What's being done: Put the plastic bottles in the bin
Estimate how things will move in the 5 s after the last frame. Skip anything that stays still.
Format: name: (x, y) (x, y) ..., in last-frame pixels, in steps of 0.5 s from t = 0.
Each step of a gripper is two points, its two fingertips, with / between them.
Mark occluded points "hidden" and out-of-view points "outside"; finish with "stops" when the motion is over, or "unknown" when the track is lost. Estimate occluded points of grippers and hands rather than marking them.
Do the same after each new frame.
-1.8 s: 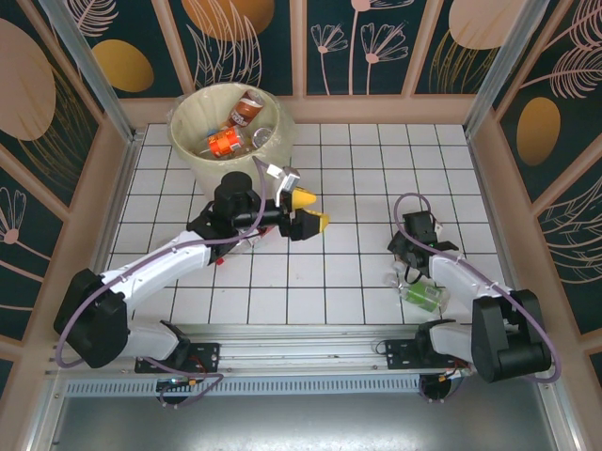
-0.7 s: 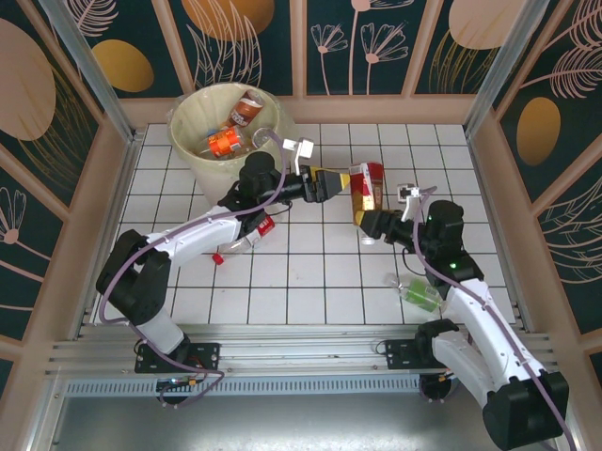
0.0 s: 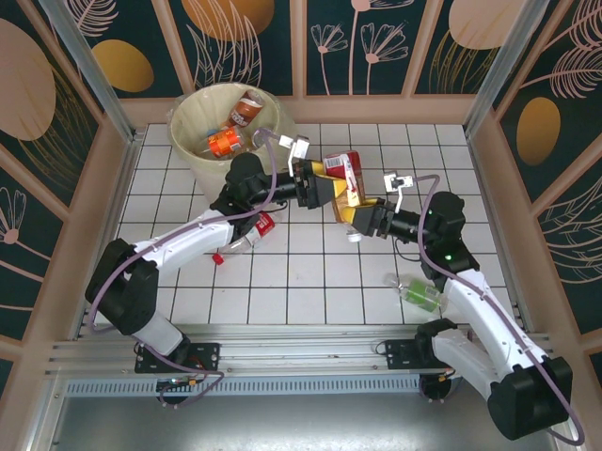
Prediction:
red and gold label tea bottle: (346, 192) (340, 188) (335, 188) (315, 147) (276, 104) (232, 104) (216, 120) (214, 123) stops
robot's left gripper: (339, 171)/(345, 183) (339, 169)/(337, 182) (337, 171)/(335, 178) (315, 146)/(318, 152) (259, 79)/(282, 85) (209, 86)/(234, 91) (201, 93)/(227, 99) (197, 99)/(233, 105) (201, 98)/(238, 104) (267, 144)/(293, 160) (290, 159)/(310, 180)
robot's right gripper: (344, 210)/(349, 205) (341, 209)/(343, 202) (337, 209)/(338, 202) (339, 211)/(346, 198) (352, 211)/(372, 197) (356, 211)/(379, 202) (365, 214)/(392, 216) (372, 211)/(400, 217) (380, 217)/(408, 231) (383, 237)/(411, 255) (369, 259)/(394, 280)

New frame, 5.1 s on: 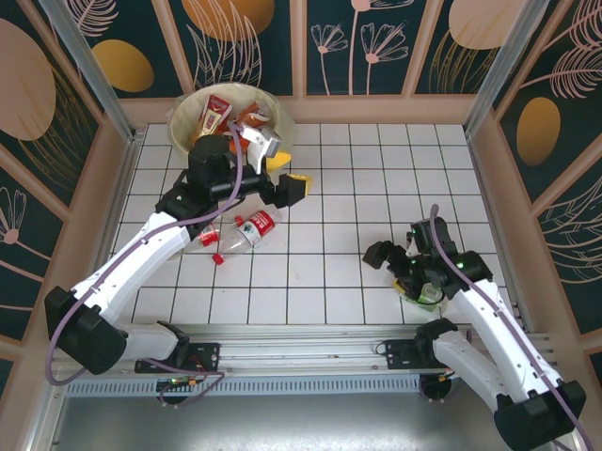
green label clear bottle: (419, 293) (419, 293) (419, 293) (419, 293) (419, 291) (423, 278) (417, 235) (362, 192) (323, 163) (312, 146) (301, 129)
robot's left gripper: (291, 158)/(311, 179) (295, 162)/(313, 184) (297, 166)/(314, 188) (298, 167)/(314, 189) (299, 168)/(314, 191) (299, 169)/(314, 191) (301, 168)/(316, 187) (296, 164)/(315, 173) (300, 160)/(318, 167) (303, 161)/(313, 165) (295, 134)/(309, 137)
robot's right gripper: (367, 261)/(392, 283) (368, 271)/(393, 296) (383, 280)/(405, 310) (395, 271)/(411, 303) (405, 268)/(417, 301) (412, 266)/(419, 287) (405, 240)/(417, 255) (345, 185)/(363, 186) (302, 192)/(317, 183) (298, 196)/(312, 185) (303, 200)/(326, 182)

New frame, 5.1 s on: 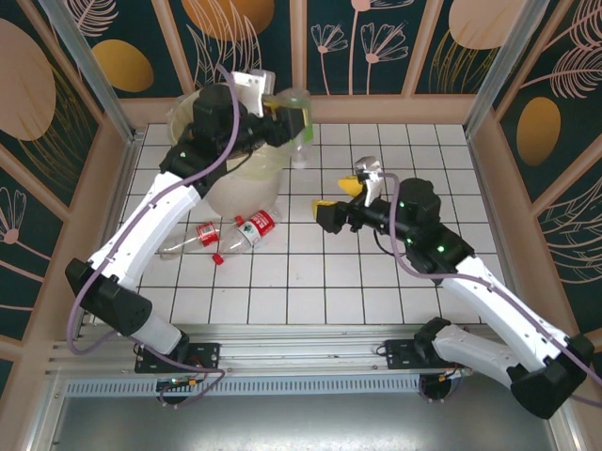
green label clear bottle: (298, 125) (251, 114) (231, 120) (229, 131) stops
red and white label water bottle: (248, 233) (248, 233) (248, 233) (248, 233) (248, 233) (248, 233) (248, 233) (251, 235) (266, 242) (286, 227) (309, 196)
robot's left gripper: (287, 108)/(303, 111) (229, 74)/(251, 77) (225, 98)/(250, 105) (218, 101)/(257, 109) (229, 164)/(264, 178) (236, 209)/(270, 221) (240, 223)/(271, 233) (236, 233)/(265, 242) (253, 240)/(273, 246) (275, 240)/(290, 244) (298, 226)/(311, 230)
robot's right gripper: (314, 203)/(338, 184) (328, 203)/(354, 187) (331, 204)/(359, 189) (330, 208)/(358, 194) (328, 214)/(354, 199) (329, 222)/(355, 207) (331, 225)/(356, 211) (331, 225)/(356, 211) (332, 225)/(358, 213) (331, 221)/(355, 217) (327, 232)/(345, 219)

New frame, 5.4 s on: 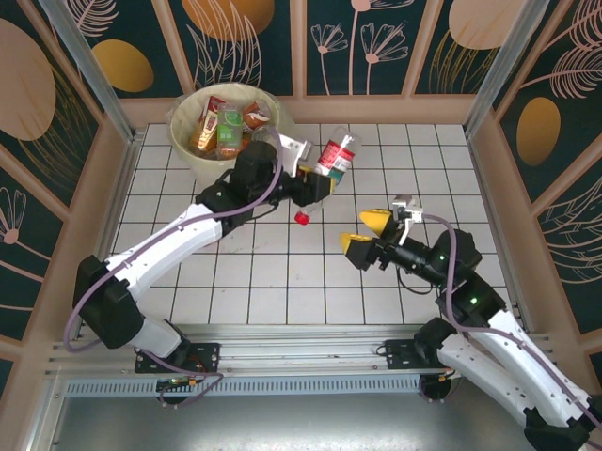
red and white label water bottle: (327, 172) (287, 117) (237, 84) (202, 89) (204, 100) (201, 114) (199, 119) stops
robot's left gripper: (320, 175)/(332, 181) (296, 109)/(311, 113) (219, 88)/(238, 88) (193, 98)/(211, 96) (191, 106)/(212, 105) (186, 112)/(216, 109) (181, 98)/(203, 96) (179, 106)/(203, 103) (153, 147)/(195, 144) (188, 196)/(225, 201) (190, 216)/(224, 217)
robot's right gripper: (341, 234)/(359, 215) (353, 229)/(373, 211) (349, 228)/(370, 211) (345, 227)/(367, 211) (343, 226)/(365, 211) (343, 226)/(365, 211) (342, 226)/(364, 211) (342, 226)/(364, 211) (337, 228)/(359, 214) stops

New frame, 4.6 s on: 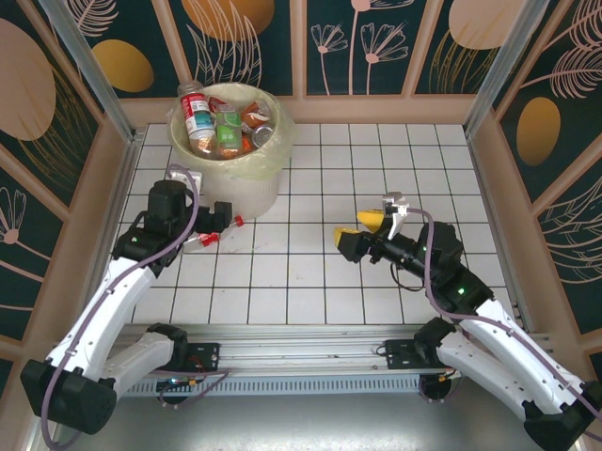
clear cola bottle with red cap: (198, 238) (198, 238) (198, 238) (198, 238) (202, 243) (211, 249) (220, 255) (230, 257) (230, 257) (240, 261) (246, 222)
robot's left gripper: (188, 202)/(224, 205) (191, 219)/(225, 220) (194, 222)/(227, 229) (193, 229)/(224, 238) (197, 232)/(226, 239) (206, 235)/(233, 238) (212, 244)/(244, 245) (219, 255)/(248, 255) (218, 258)/(240, 258) (228, 258)/(247, 259) (254, 245)/(270, 248)
robot's right gripper: (336, 230)/(357, 215) (340, 232)/(361, 216) (340, 234)/(361, 219) (341, 235)/(362, 219) (342, 236)/(363, 221) (342, 237)/(363, 221) (341, 237)/(362, 222) (341, 238)/(362, 223) (340, 246)/(360, 229) (341, 246)/(361, 229) (344, 237)/(366, 222)

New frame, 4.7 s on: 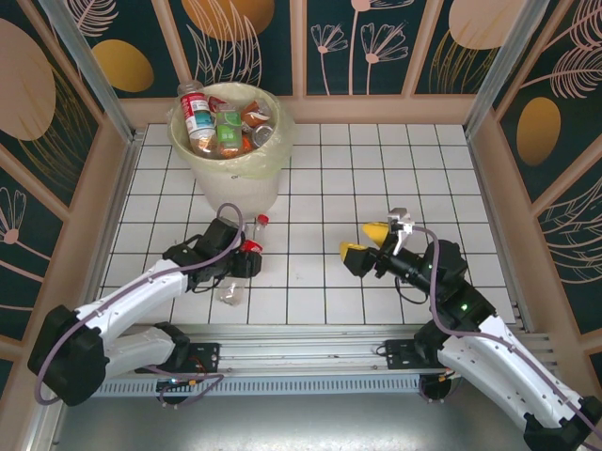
clear cola bottle with red cap: (244, 263) (248, 196) (252, 128) (249, 85) (249, 92) (246, 96) (244, 107) (242, 112) stops
robot's left gripper: (237, 261)/(256, 263) (268, 193)/(285, 195) (270, 105)/(287, 101) (241, 89)/(257, 80) (240, 98)/(256, 88) (236, 105)/(257, 94) (226, 103)/(251, 93) (226, 106)/(249, 99) (198, 84)/(239, 79) (168, 141)/(209, 130) (197, 171)/(232, 160)
robot's right gripper: (341, 244)/(362, 228) (345, 236)/(366, 222) (347, 236)/(368, 222) (350, 236)/(370, 222) (350, 236)/(371, 223) (350, 236)/(371, 223) (350, 236)/(371, 224) (348, 237)/(369, 225) (345, 237)/(367, 225) (340, 237)/(363, 226) (339, 236)/(362, 225)

